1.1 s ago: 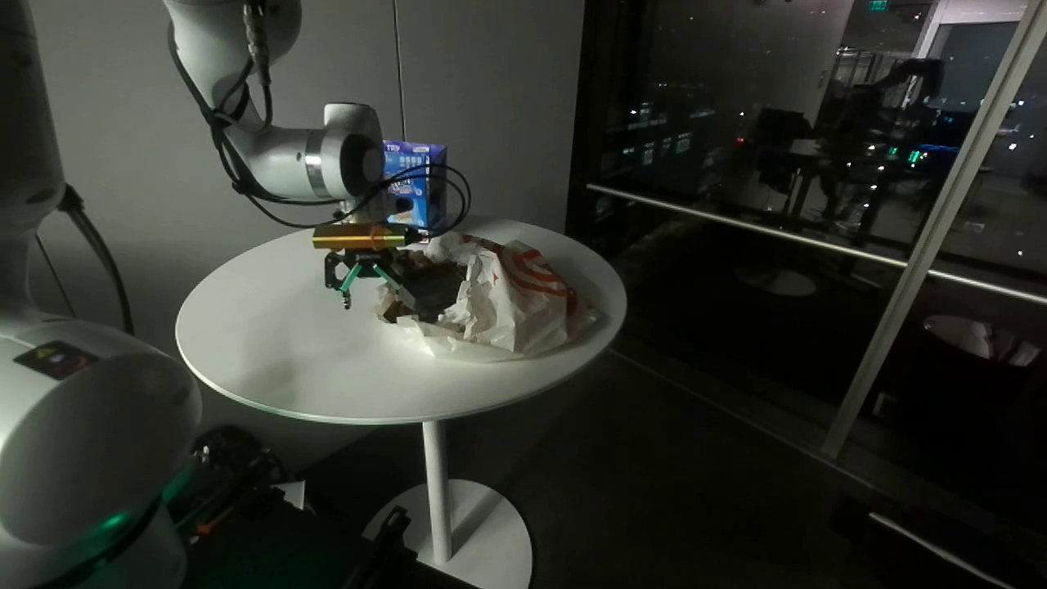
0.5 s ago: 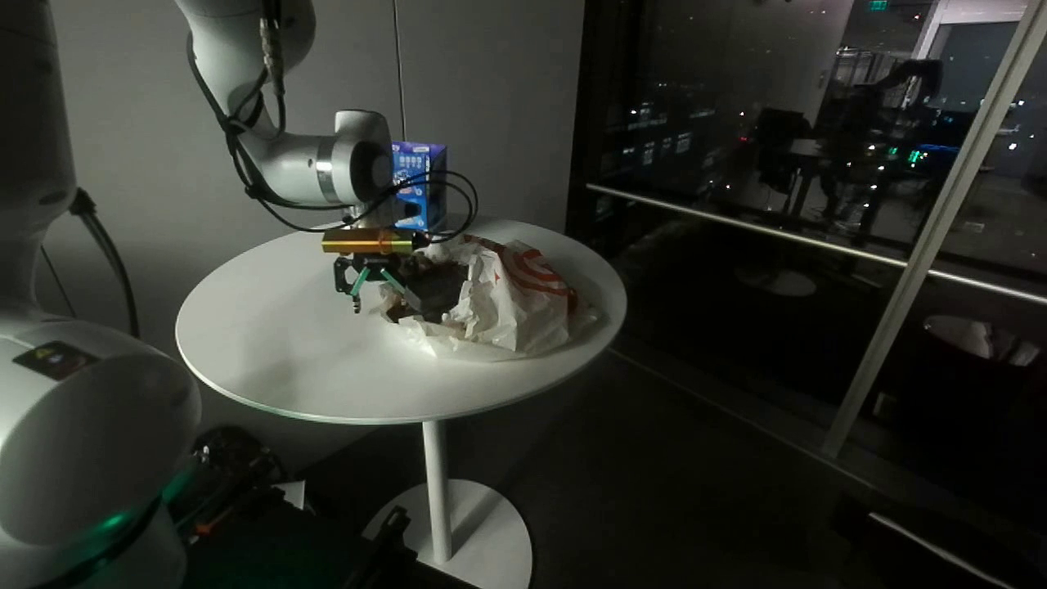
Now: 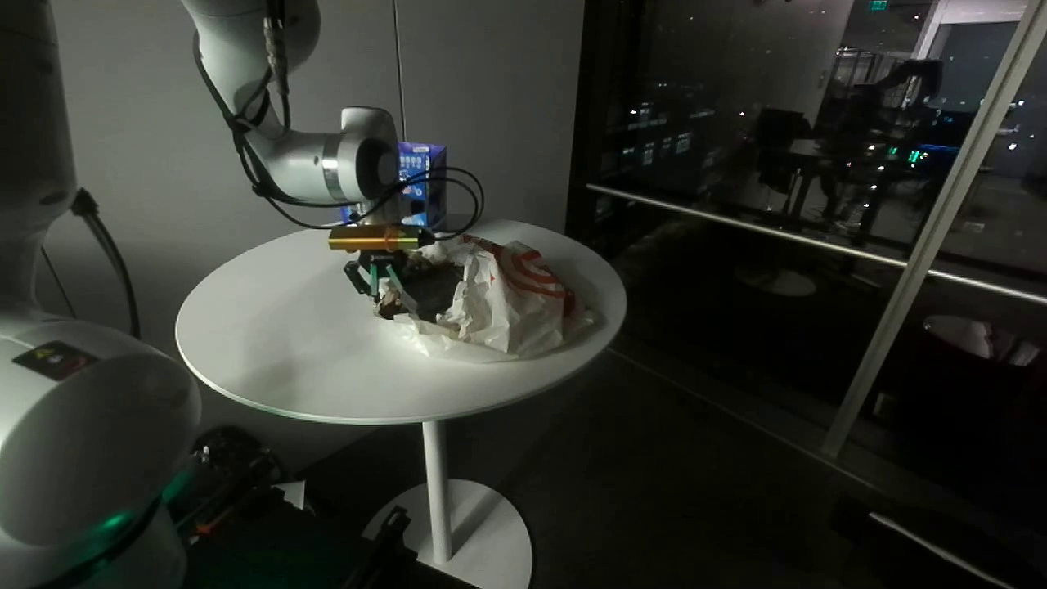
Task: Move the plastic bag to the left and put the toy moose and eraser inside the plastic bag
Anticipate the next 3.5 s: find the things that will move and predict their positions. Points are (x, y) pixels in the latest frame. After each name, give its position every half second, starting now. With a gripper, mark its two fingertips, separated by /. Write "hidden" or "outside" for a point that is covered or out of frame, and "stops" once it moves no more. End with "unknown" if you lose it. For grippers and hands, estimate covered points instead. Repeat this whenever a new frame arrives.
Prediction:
white and red plastic bag: (487, 298) (480, 299) (446, 294) (428, 281) (417, 277) (407, 273) stops
brown toy moose: (425, 288) (418, 290) (386, 284) (375, 264) (373, 253) (371, 242) stops
gripper: (400, 312)/(380, 313) (386, 312)/(380, 312) (345, 297)/(339, 296) (346, 254)/(340, 253) (346, 210)/(340, 210) (351, 230)/(345, 229) (347, 203)/(341, 203) (347, 217)/(340, 218)

